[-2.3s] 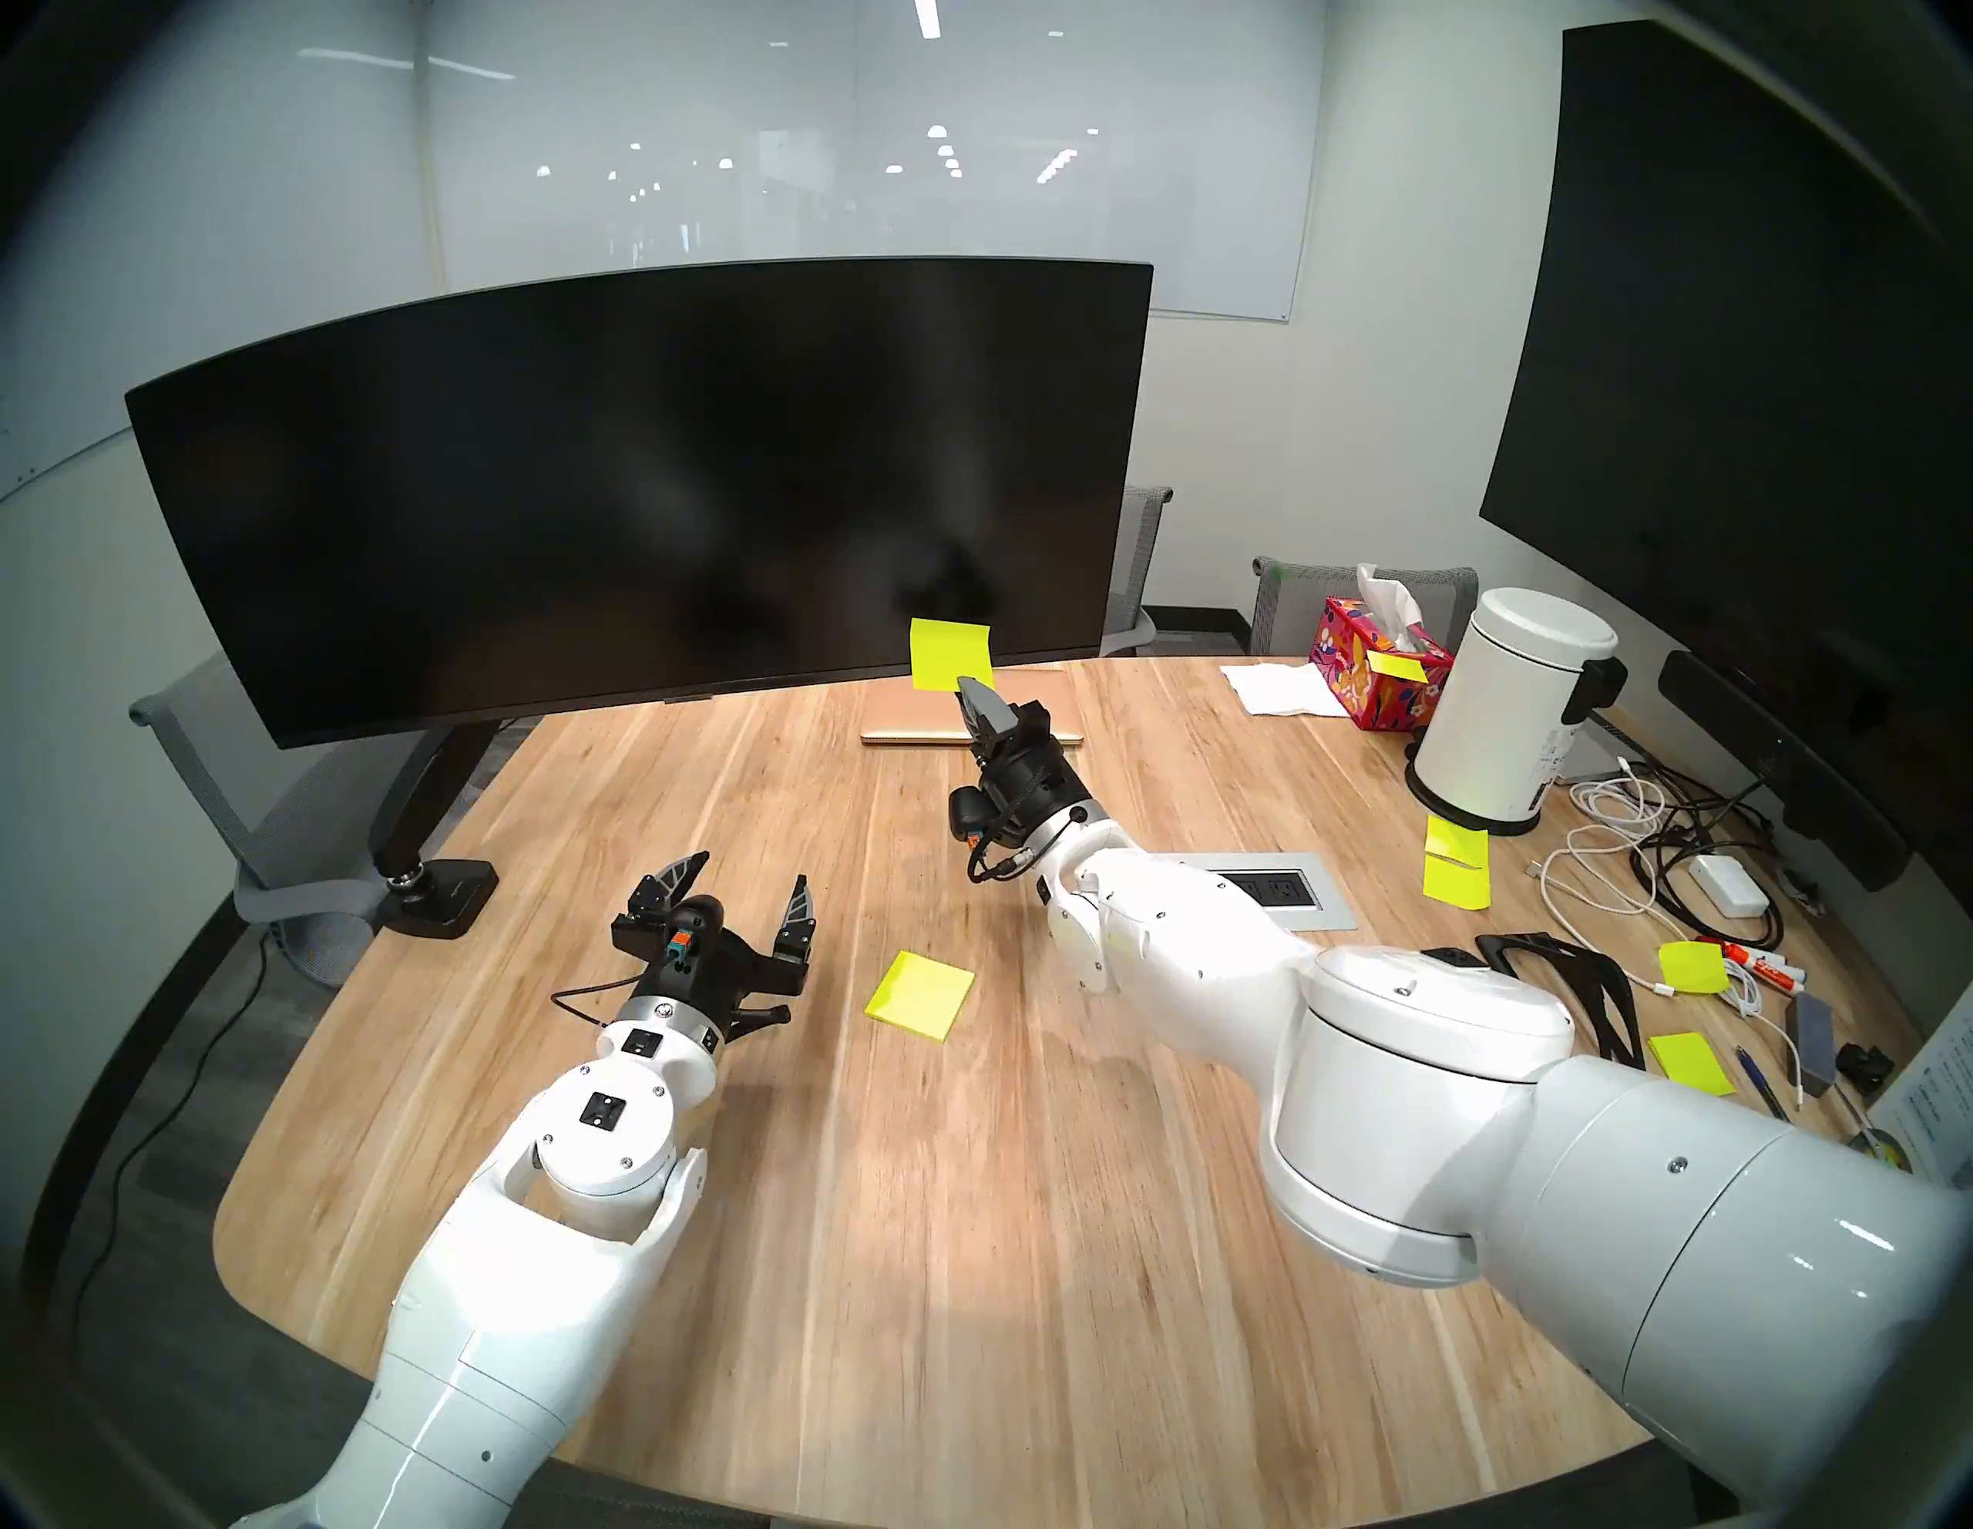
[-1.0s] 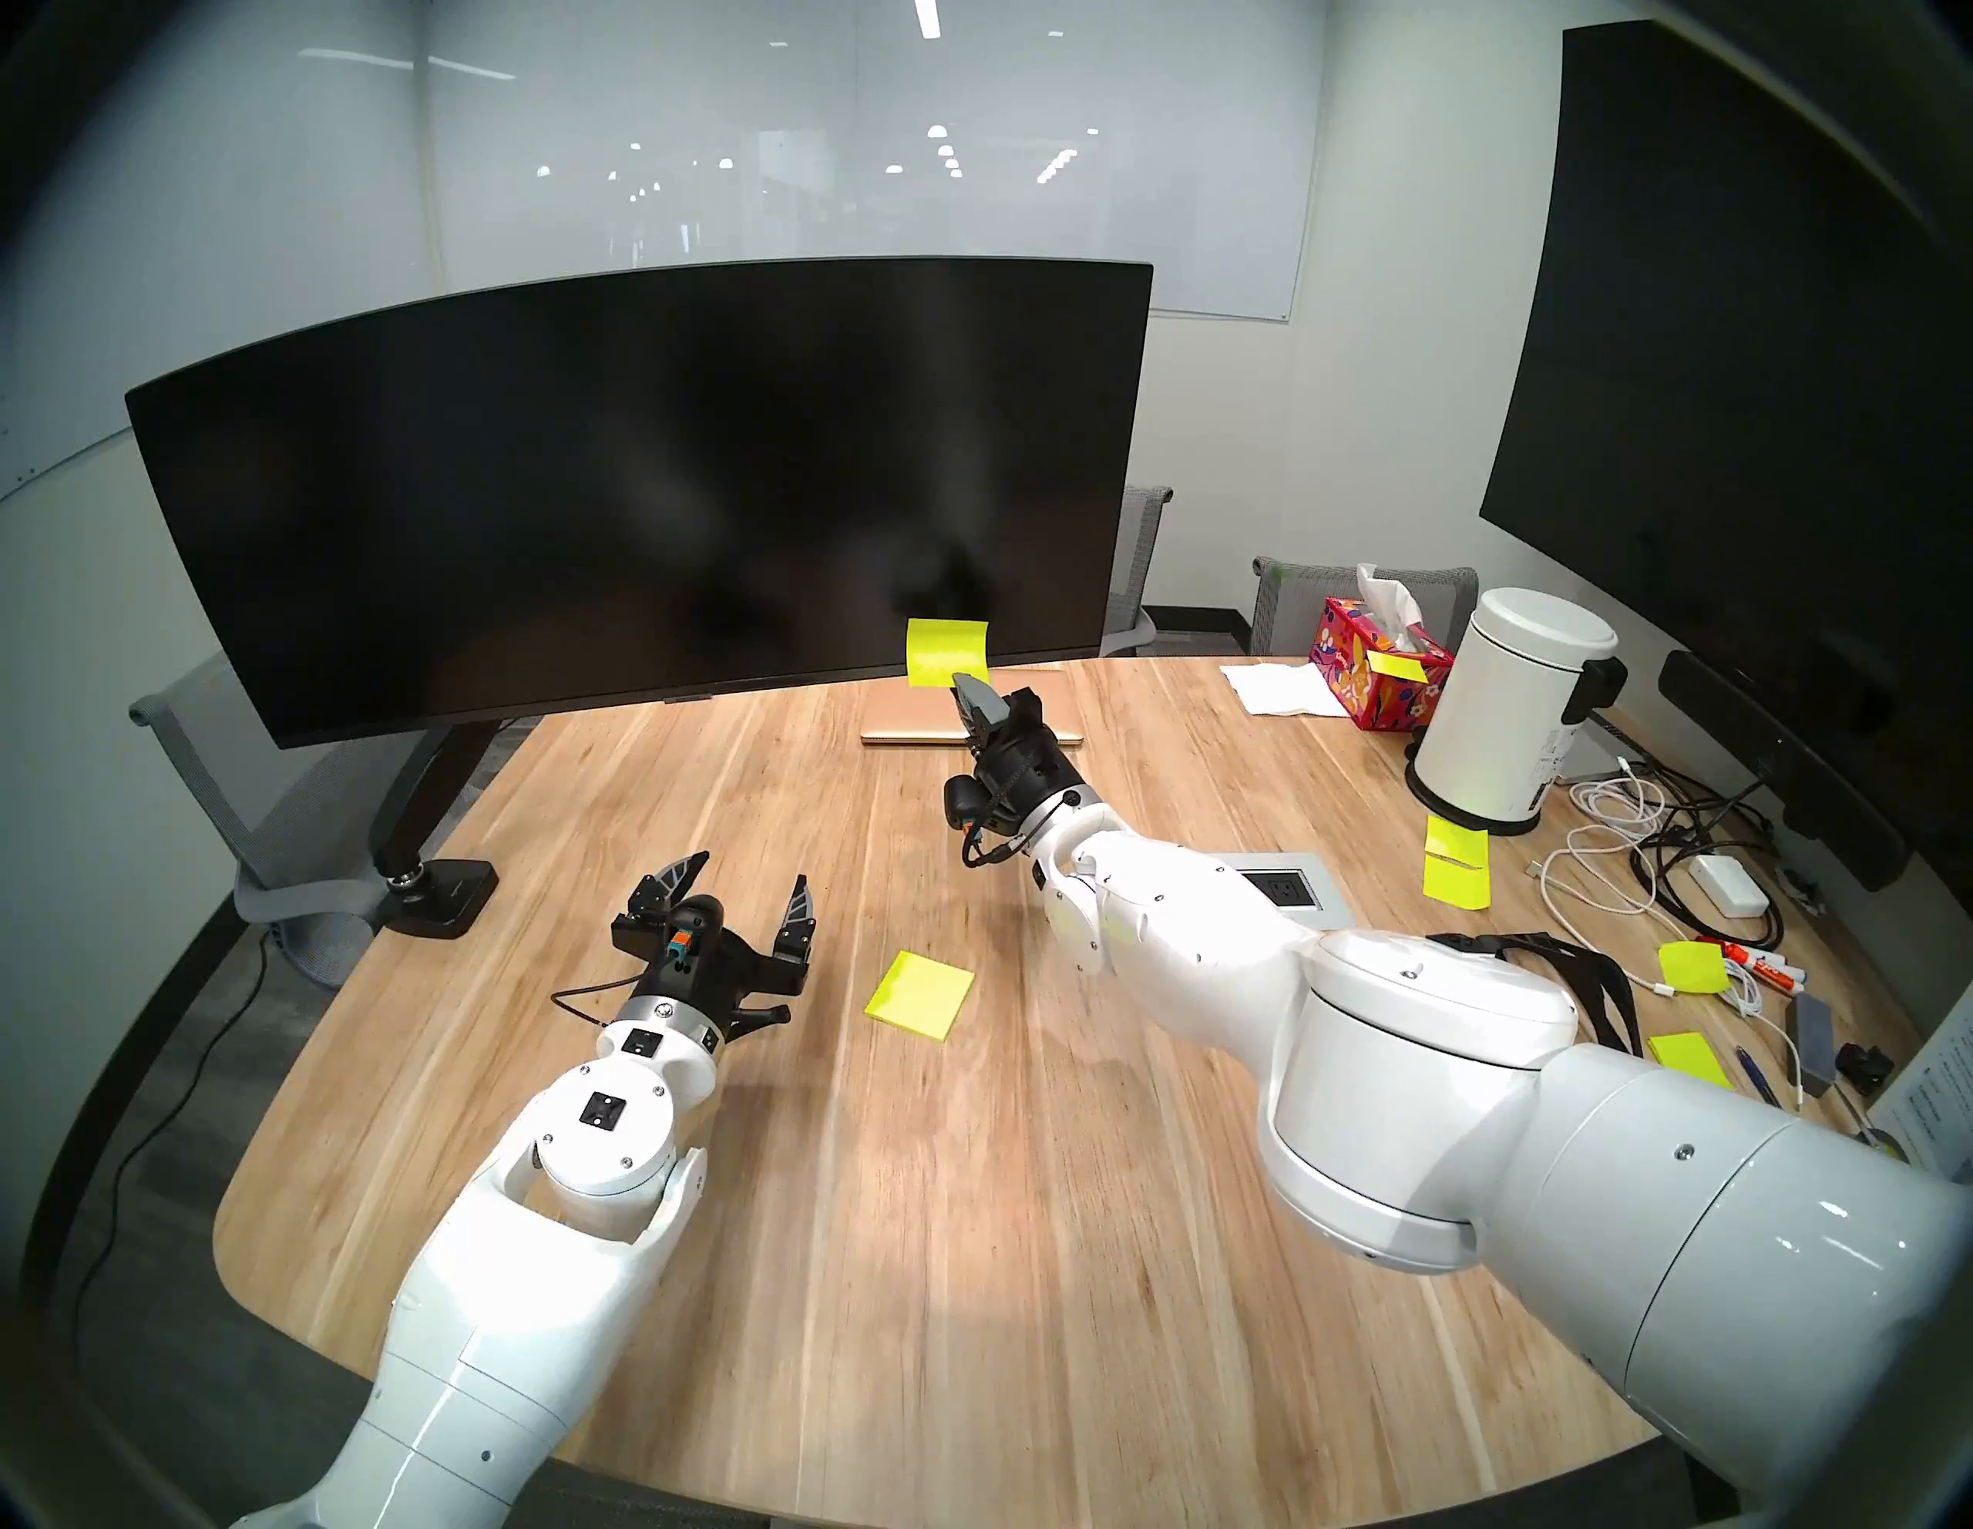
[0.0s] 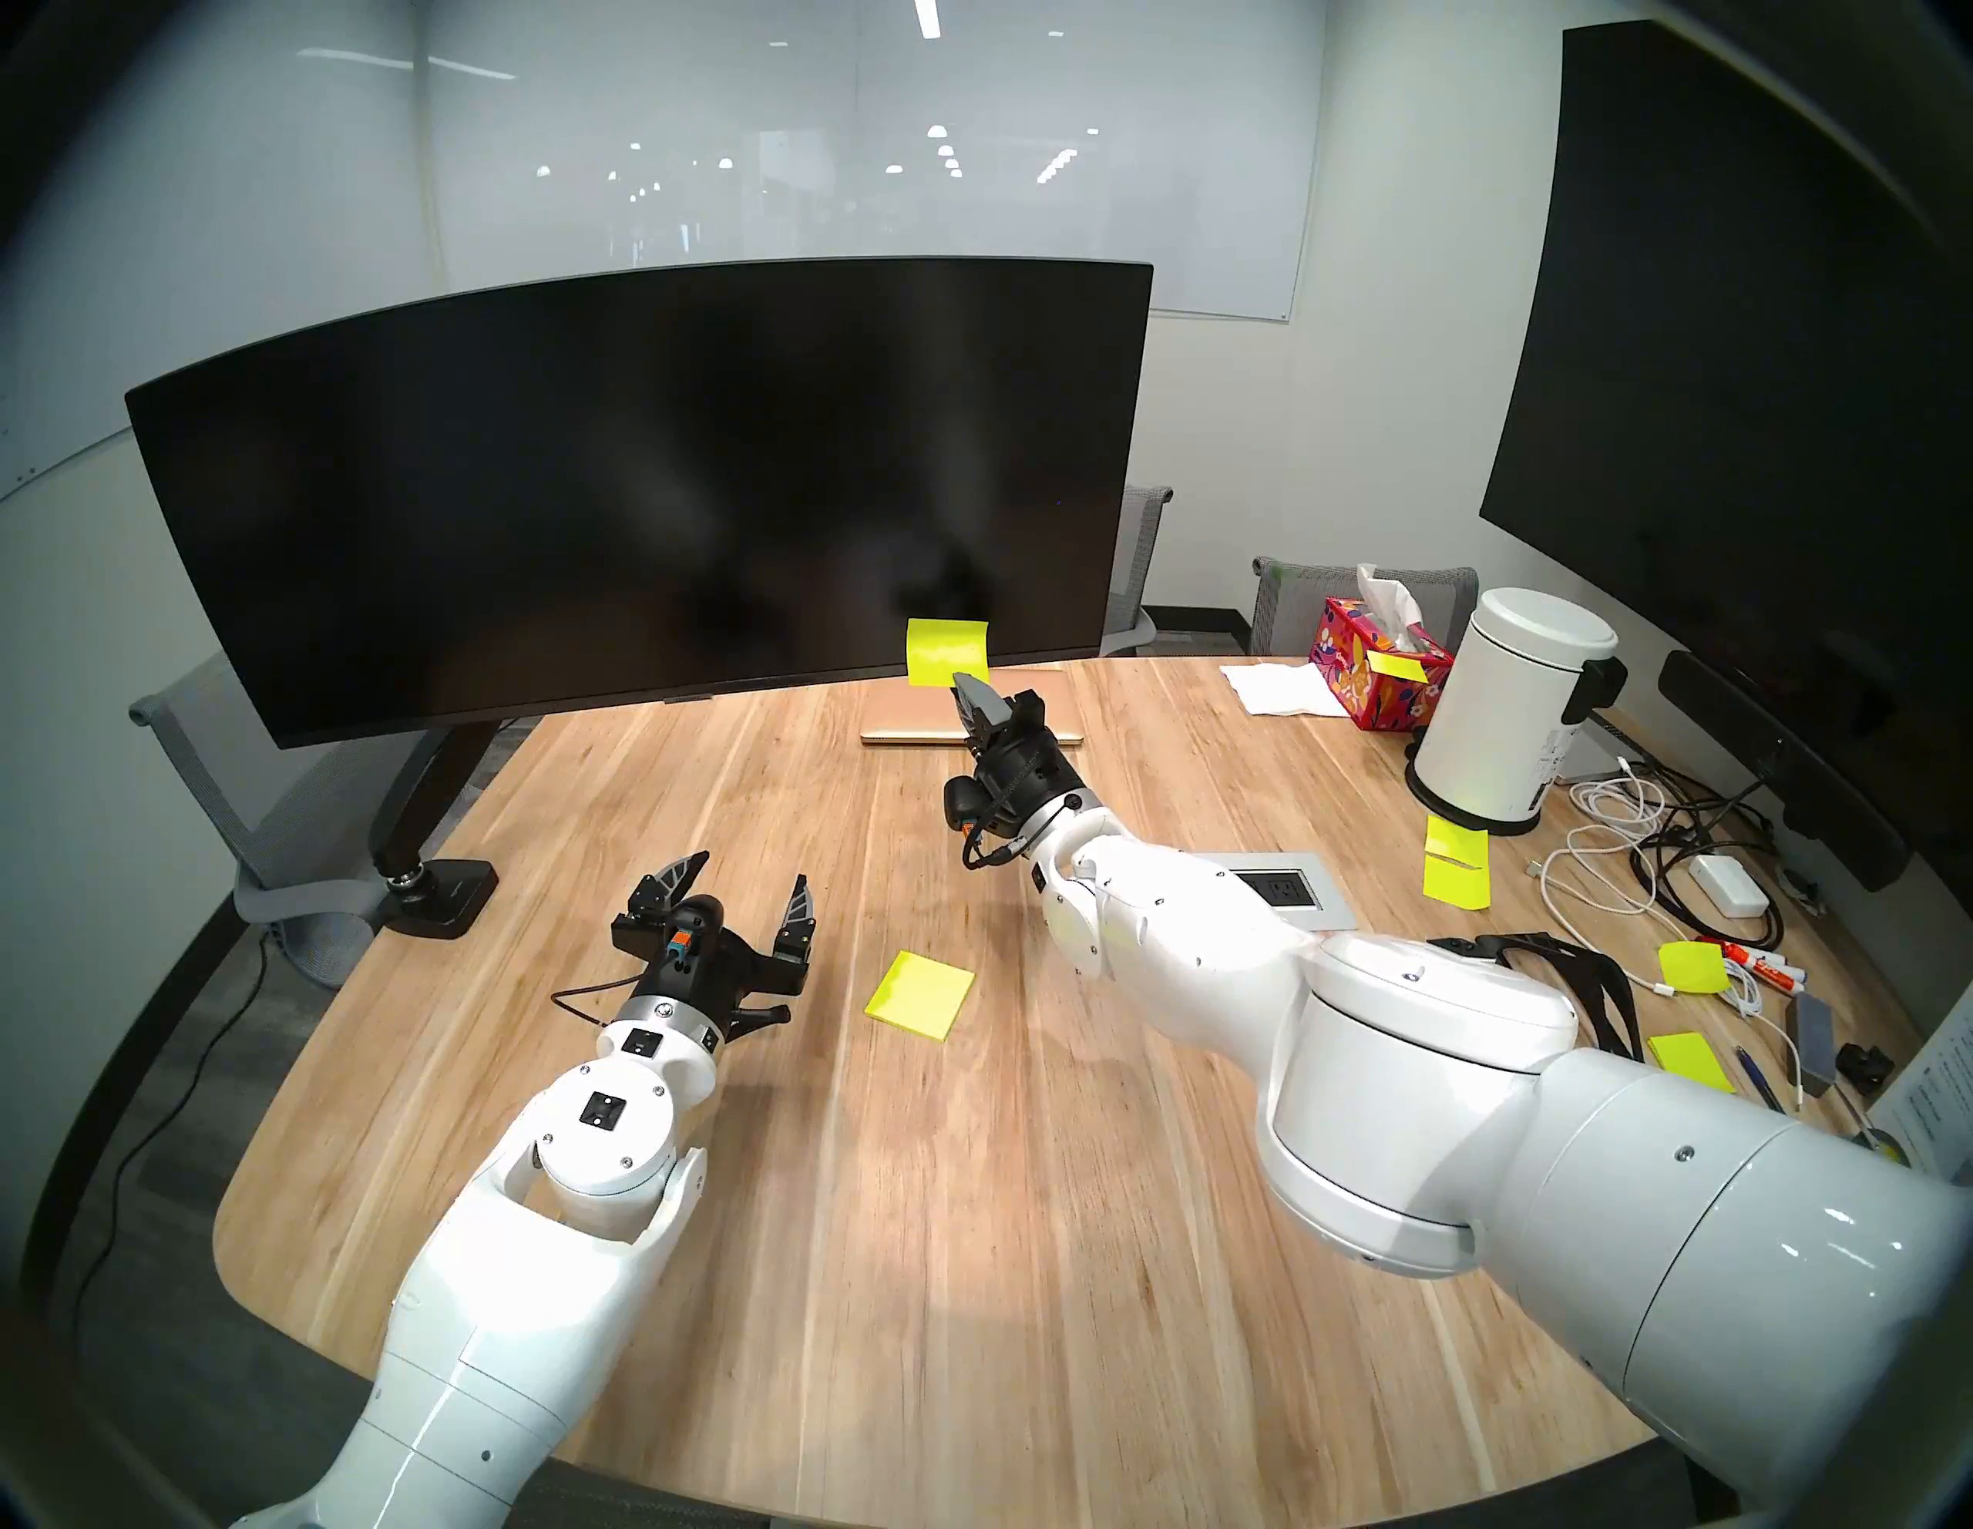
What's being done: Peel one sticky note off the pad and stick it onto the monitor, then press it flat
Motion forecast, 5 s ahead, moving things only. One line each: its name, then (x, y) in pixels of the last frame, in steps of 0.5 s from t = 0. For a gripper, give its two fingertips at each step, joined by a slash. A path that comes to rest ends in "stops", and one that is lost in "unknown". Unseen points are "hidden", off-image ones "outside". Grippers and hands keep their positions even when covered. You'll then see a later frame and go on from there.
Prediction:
robot's right gripper: (955, 670)/(955, 672) (956, 670)/(956, 672) (963, 642)/(951, 698) (969, 665)/(954, 717) (973, 687)/(953, 739) (964, 693)/(940, 745) (946, 706)/(920, 757) (967, 727)/(935, 778) (987, 744)/(950, 796) (1007, 728)/(960, 783) (1023, 723)/(972, 782)

